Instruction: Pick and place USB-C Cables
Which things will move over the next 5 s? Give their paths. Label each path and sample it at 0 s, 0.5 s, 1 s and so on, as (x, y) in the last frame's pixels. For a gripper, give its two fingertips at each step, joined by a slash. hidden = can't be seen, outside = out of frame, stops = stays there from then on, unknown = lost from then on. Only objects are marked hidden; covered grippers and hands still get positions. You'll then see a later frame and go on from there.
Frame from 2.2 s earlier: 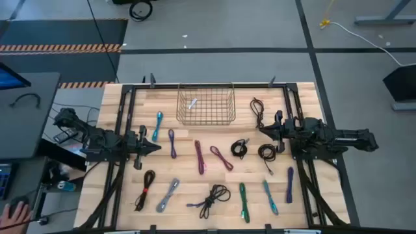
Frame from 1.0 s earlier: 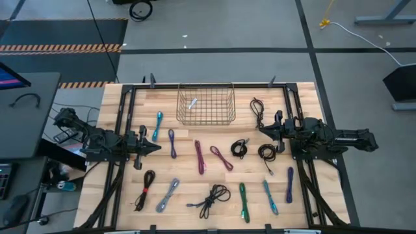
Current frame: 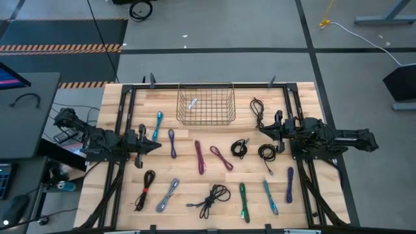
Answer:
black bundled cable: (258, 114) (258, 114) (258, 114) (258, 114) (258, 114) (258, 114) (258, 114) (258, 114) (258, 114) (258, 112) (256, 101)
robot's left gripper: (162, 145)/(162, 145) (158, 130)/(158, 130) (146, 114)/(146, 114) (139, 114)/(139, 114) (126, 111)/(126, 111) (135, 92)/(135, 93) (132, 77)/(138, 85) stops
robot's right gripper: (259, 129)/(259, 128) (260, 128)/(260, 127) (283, 113)/(282, 112) (286, 111)/(285, 109) (303, 100)/(303, 99) (292, 91)/(293, 90) (279, 116)/(285, 111) (258, 128)/(266, 124) (254, 127)/(262, 123) (257, 129)/(263, 125) (260, 125)/(261, 125)

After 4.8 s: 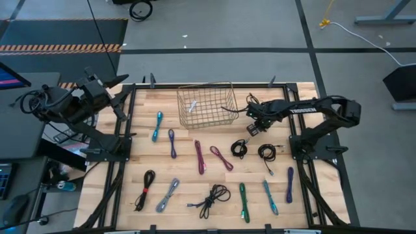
black bundled cable: (257, 109) (256, 88) (224, 82) (204, 84) (205, 97) (206, 108) (209, 114) stops
robot's right gripper: (259, 127)/(261, 126) (254, 109)/(255, 108) (220, 85)/(221, 84) (204, 106)/(204, 104) (214, 112)/(214, 110) (223, 117)/(223, 115) (226, 123)/(225, 121) (226, 124)/(226, 122) (221, 118)/(220, 113) (217, 115)/(216, 110) (221, 118)/(221, 112)

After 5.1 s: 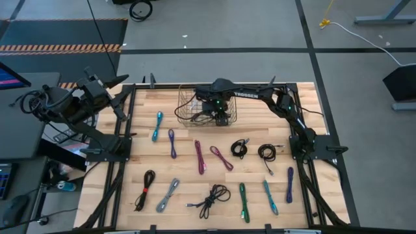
teal bundled cable: (157, 126) (157, 126) (157, 126) (157, 126) (157, 126) (157, 126) (157, 126) (157, 126) (157, 125) (155, 124) (174, 93)
robot's left gripper: (131, 76)/(137, 85) (129, 75)/(136, 83) (137, 98)/(143, 103) (142, 111)/(149, 115) (142, 127)/(149, 130) (149, 126)/(156, 128) (152, 125)/(161, 128) (152, 125)/(161, 127) (154, 128)/(161, 131) (155, 127)/(156, 127) (164, 84)/(164, 85)
robot's right gripper: (221, 119)/(221, 112) (217, 111)/(217, 104) (218, 79)/(221, 69) (236, 57)/(241, 47) (242, 58)/(246, 48) (240, 60)/(244, 49) stops

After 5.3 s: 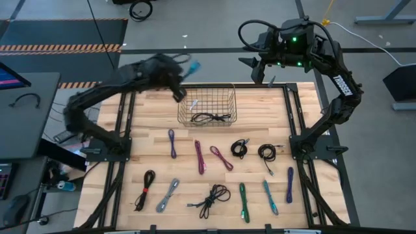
teal bundled cable: (185, 75) (203, 97) (211, 110) (209, 114) (207, 113) (205, 109) stops
robot's left gripper: (184, 79)/(185, 80) (207, 105)/(207, 105) (207, 112)/(207, 112) (206, 114)/(206, 115) (207, 113)/(207, 115) (208, 109)/(210, 116) (205, 95)/(207, 102) (190, 97)/(191, 106) stops
robot's right gripper: (239, 59)/(243, 49) (239, 59)/(243, 49) (238, 60)/(242, 50) (238, 60)/(242, 50) (238, 60)/(242, 50) (244, 58)/(249, 47) (263, 87)/(266, 80) (257, 127)/(261, 120) (248, 148)/(253, 140) (241, 145)/(248, 138) (243, 146)/(249, 139)

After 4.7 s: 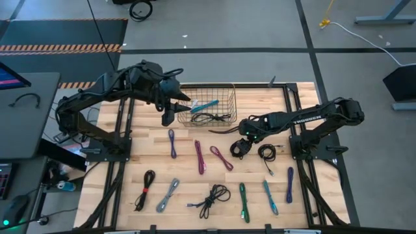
black coiled cable: (239, 149) (239, 149) (239, 149) (239, 149) (239, 149) (238, 146) (235, 142) (231, 138) (231, 124) (234, 97) (231, 102)
robot's left gripper: (190, 100)/(191, 109) (190, 100)/(191, 109) (190, 100)/(191, 109) (190, 100)/(191, 109) (190, 100)/(191, 109) (191, 100)/(191, 109) (191, 100)/(191, 109) (191, 100)/(191, 109) (194, 95)/(196, 103) (218, 103)/(221, 113) (229, 99)/(232, 111)
robot's right gripper: (241, 145)/(248, 139) (244, 146)/(248, 141) (243, 144)/(245, 142) (241, 146)/(247, 140) (246, 150)/(252, 144) (240, 146)/(247, 140) (240, 147)/(242, 145) (238, 144)/(238, 144) (235, 112)/(235, 112) (239, 93)/(239, 93) (235, 95)/(235, 95)

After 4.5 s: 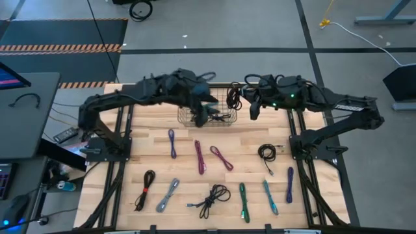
black coiled cable: (234, 97) (231, 102) (229, 112) (232, 139) stops
robot's left gripper: (218, 103)/(221, 113) (229, 99)/(232, 111) (228, 95)/(231, 103) (228, 99)/(228, 100) (215, 104)/(215, 104) (201, 111)/(202, 113) stops
robot's right gripper: (239, 93)/(239, 93) (235, 95)/(235, 95) (234, 95)/(234, 95) (234, 95)/(234, 95) (247, 123)/(247, 123) (241, 144)/(245, 139) (236, 146)/(241, 139) (237, 145)/(240, 136) (239, 146)/(238, 136) (236, 147)/(234, 138) (236, 149)/(234, 140)

